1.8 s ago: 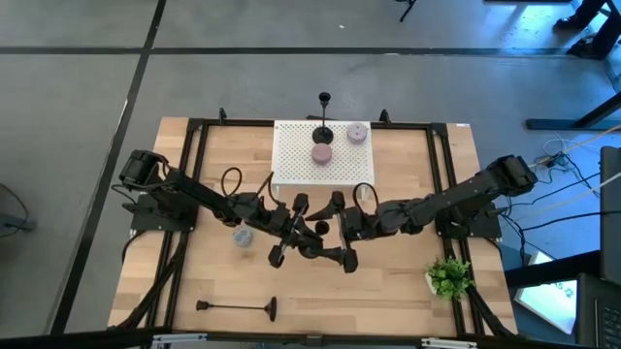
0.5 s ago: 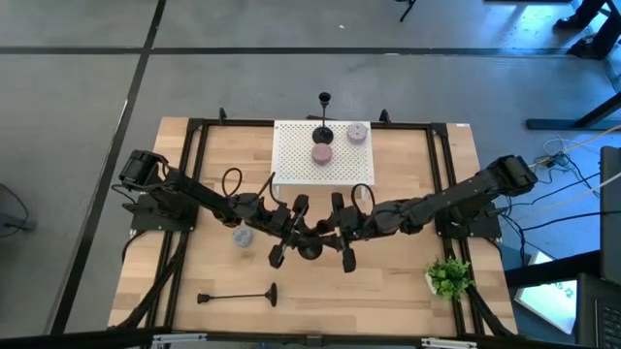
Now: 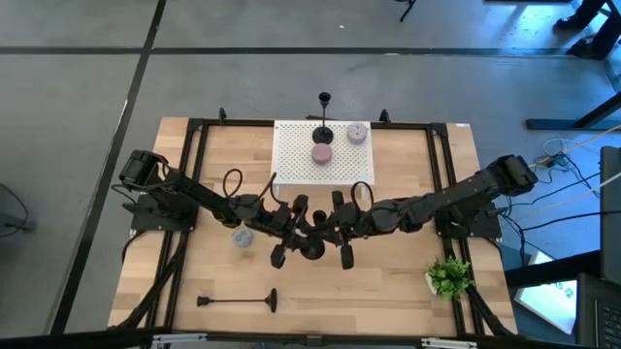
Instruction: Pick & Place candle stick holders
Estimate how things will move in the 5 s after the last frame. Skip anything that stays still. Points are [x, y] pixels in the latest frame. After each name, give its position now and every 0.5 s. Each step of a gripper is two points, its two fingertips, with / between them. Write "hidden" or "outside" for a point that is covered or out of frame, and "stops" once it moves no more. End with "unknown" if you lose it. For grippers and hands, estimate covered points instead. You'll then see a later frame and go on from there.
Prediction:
black candlestick holder: [314, 236] [331, 213] [348, 191] [365, 169] [360, 162] [358, 158] [358, 155] stops
robot's left gripper: [324, 238]/[322, 244] [323, 216]/[323, 227] [309, 206]/[313, 219] [303, 212]/[309, 225] stops
robot's right gripper: [307, 232]/[307, 231] [314, 216]/[314, 215] [324, 191]/[324, 190] [359, 162]/[359, 162] [376, 144]/[376, 144] [353, 149]/[353, 149] [352, 150]/[352, 149] [351, 150]/[351, 150] [352, 150]/[352, 150] [351, 150]/[351, 150] [346, 148]/[346, 148]

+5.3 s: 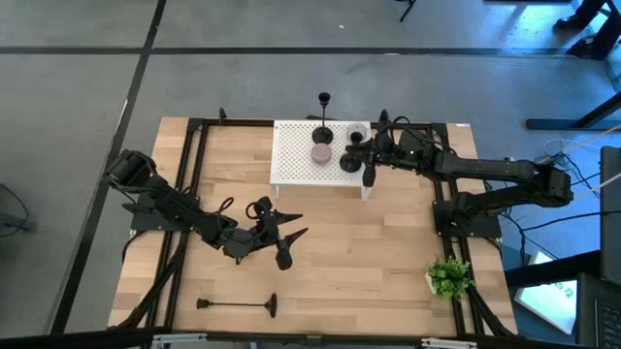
robot's left gripper: [303, 216]/[307, 228] [303, 216]/[307, 228] [303, 216]/[307, 228] [303, 217]/[308, 229] [303, 217]/[308, 229] [303, 217]/[308, 229] [303, 218]/[308, 230] [304, 217]/[308, 229] [306, 218]/[310, 231] [308, 233]/[310, 246] [305, 254]/[304, 269]
robot's right gripper: [346, 147]/[346, 147] [347, 149]/[347, 148] [349, 148]/[350, 146] [350, 147]/[350, 145] [350, 150]/[351, 148] [348, 155]/[353, 143] [356, 156]/[362, 141] [371, 164]/[376, 148] [377, 196]/[372, 179] [383, 211]/[374, 195] [412, 242]/[395, 225]

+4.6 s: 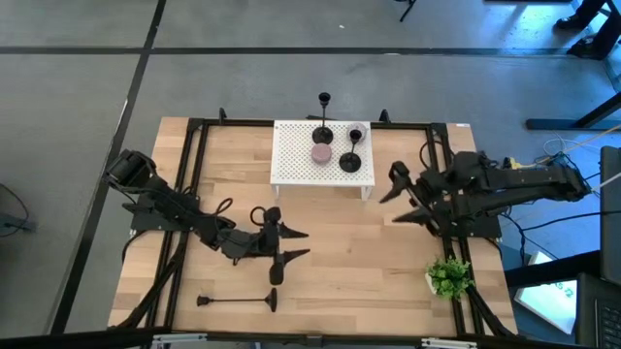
round grey candle holder: hidden hidden [243, 237] [243, 237] [243, 237] [243, 237] [243, 237] [247, 234] [257, 237] [263, 234] [263, 234]
robot's left gripper: [308, 236]/[309, 250] [304, 258]/[302, 273] [291, 281]/[287, 296] [271, 262]/[273, 276] [254, 252]/[258, 263] [238, 242]/[245, 250] [237, 236]/[246, 247] [237, 232]/[246, 247] [238, 231]/[247, 246] stops
robot's right gripper: [391, 220]/[379, 202] [413, 245]/[395, 228] [403, 265]/[384, 250] [393, 274]/[374, 260] [392, 274]/[373, 260] [392, 274]/[373, 260] [390, 273]/[372, 258] stops

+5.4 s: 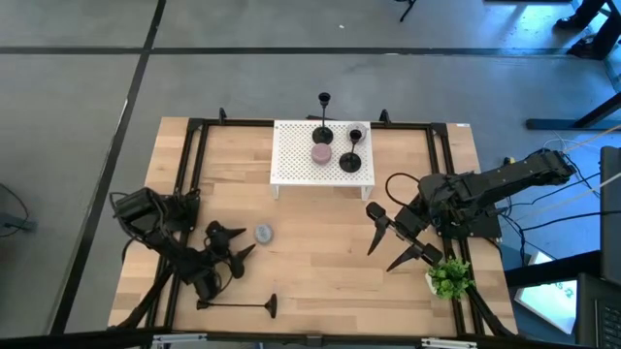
round grey candle holder: [263, 234] [263, 234] [267, 232] [275, 232] [288, 232] [295, 231] [299, 234] [302, 238] stops
robot's left gripper: [247, 230]/[255, 244] [252, 230]/[261, 245] [256, 228]/[266, 242] [268, 227]/[278, 242] [281, 226]/[289, 242] [291, 229]/[296, 246] [293, 226]/[297, 244] [297, 229]/[300, 247] [298, 233]/[300, 252] [299, 233]/[301, 251] [304, 234]/[305, 252]
robot's right gripper: [386, 271]/[369, 256] [386, 271]/[369, 256] [386, 271]/[369, 256] [386, 271]/[369, 256] [386, 271]/[369, 256] [386, 271]/[369, 257] [375, 264]/[362, 248] [324, 239]/[323, 223] [321, 246]/[320, 231] [317, 249]/[316, 234] [315, 246]/[315, 231]

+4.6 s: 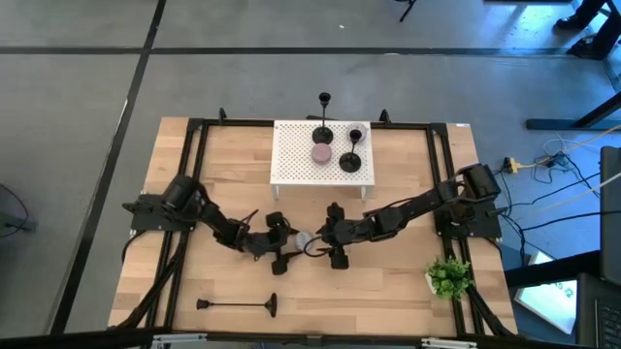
round grey candle holder: [305, 241] [304, 241] [304, 241] [304, 242] [304, 242] [302, 244] [299, 246] [295, 246] [285, 226] [279, 191] [287, 174]
robot's left gripper: [301, 234]/[303, 252] [304, 234]/[305, 252] [304, 234]/[306, 252] [305, 234]/[307, 252] [308, 234]/[310, 255] [308, 235]/[309, 254] [307, 238]/[309, 254] [303, 245]/[304, 262] [295, 224]/[298, 242] [285, 181]/[290, 197] [296, 171]/[300, 187]
robot's right gripper: [317, 248]/[316, 233] [314, 246]/[314, 231] [310, 248]/[310, 233] [310, 249]/[310, 234] [310, 249]/[309, 234] [310, 249]/[309, 235] [311, 253]/[310, 240] [324, 273]/[317, 260] [351, 259]/[345, 243] [362, 236]/[357, 220] [381, 226]/[374, 211]

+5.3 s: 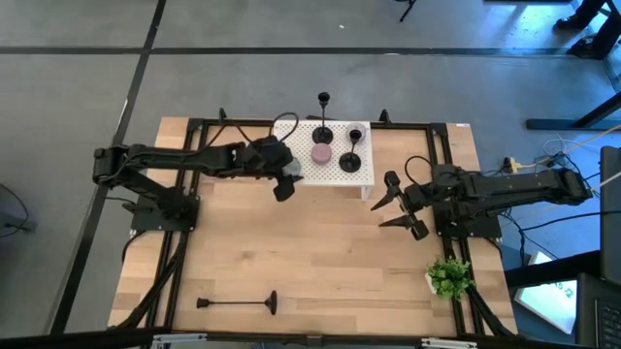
robot's left gripper: [297, 161]/[302, 177] [299, 156]/[305, 172] [301, 157]/[307, 172] [301, 155]/[308, 171] [301, 155]/[307, 172] [300, 156]/[307, 173] [297, 155]/[303, 172] [298, 154]/[305, 171] [300, 144]/[307, 162] [305, 147]/[310, 168] [308, 187]/[307, 212]

